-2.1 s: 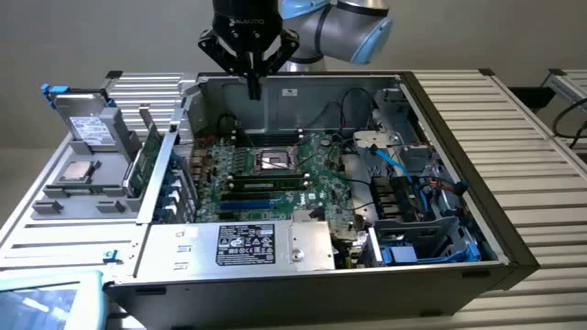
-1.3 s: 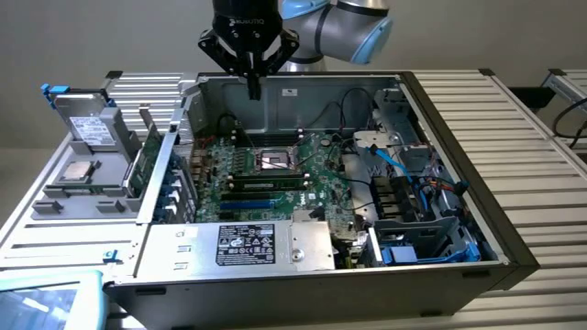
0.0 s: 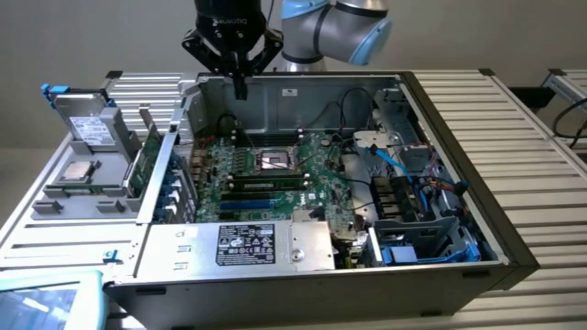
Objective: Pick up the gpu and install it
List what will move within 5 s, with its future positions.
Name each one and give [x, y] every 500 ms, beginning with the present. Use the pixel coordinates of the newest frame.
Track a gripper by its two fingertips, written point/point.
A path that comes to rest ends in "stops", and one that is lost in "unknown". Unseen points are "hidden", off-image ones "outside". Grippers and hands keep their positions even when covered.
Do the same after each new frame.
gripper: [243, 96]/[242, 96] [233, 96]/[232, 96] [229, 96]/[218, 96] [223, 94]/[204, 94] [208, 93]/[190, 93] [193, 93]/[174, 93] [178, 93]/[159, 93] [163, 94]/[145, 94] [149, 94]/[130, 94] [134, 95]/[115, 94] [119, 95]/[100, 95]

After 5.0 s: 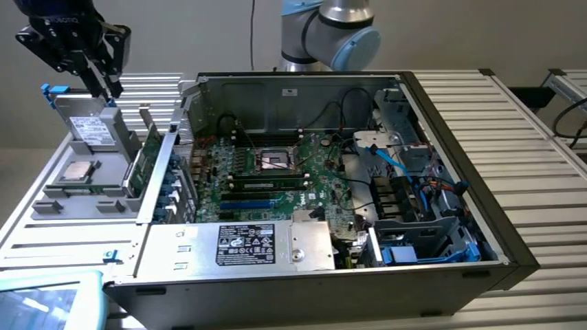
gripper: [119, 95]/[100, 95] [114, 95]/[95, 95] [114, 95]/[95, 95] [114, 95]/[95, 95] [114, 97]/[96, 97] [117, 102]/[98, 102] [119, 106]/[101, 106] [121, 111]/[103, 111] [123, 116]/[106, 116] [125, 120]/[108, 120] [127, 124]/[110, 124]

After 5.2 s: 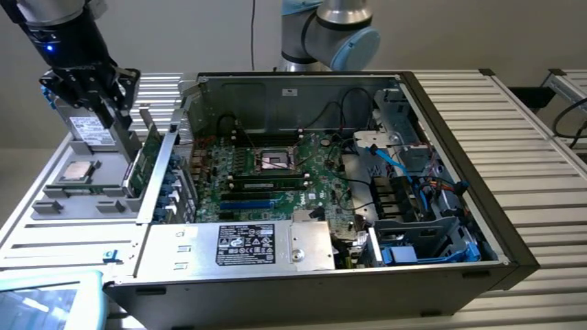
gripper: [127, 126]/[110, 126] [128, 130]/[111, 130] [129, 136]/[112, 136] [131, 144]/[114, 144] [135, 148]/[119, 147] [139, 151]/[122, 150] [141, 153]/[125, 152] [143, 155]/[127, 154] [142, 159]/[127, 158] [144, 162]/[129, 162] [145, 164]/[129, 163]

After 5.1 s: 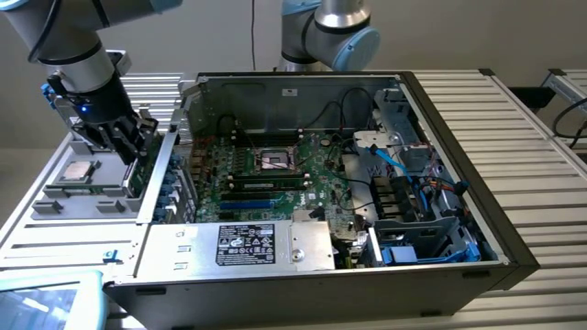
green graphics card: [143, 162] [143, 162] [143, 162] [143, 162] [142, 162] [141, 160] [137, 152] [133, 144] [128, 135] [123, 125] [118, 114]
gripper: [145, 164]/[129, 163] [146, 164]/[130, 164] [147, 164]/[131, 164] [146, 164]/[131, 164] [144, 165]/[134, 164] [144, 163]/[134, 163] [139, 155]/[129, 154] [135, 145]/[125, 145] [131, 136]/[120, 135] [126, 125]/[115, 124] [121, 114]/[109, 113]

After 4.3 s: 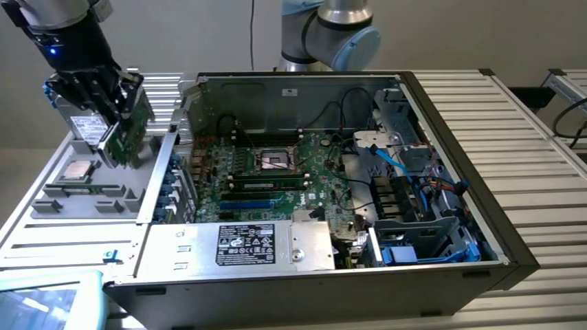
green graphics card: [126, 130] [120, 118] [114, 106] [109, 95] [103, 83] [100, 77] stops
gripper: [128, 129]/[117, 129] [123, 118]/[112, 118] [117, 107]/[106, 106] [112, 94]/[100, 94] [105, 81]/[93, 80] [101, 71]/[88, 71] stops

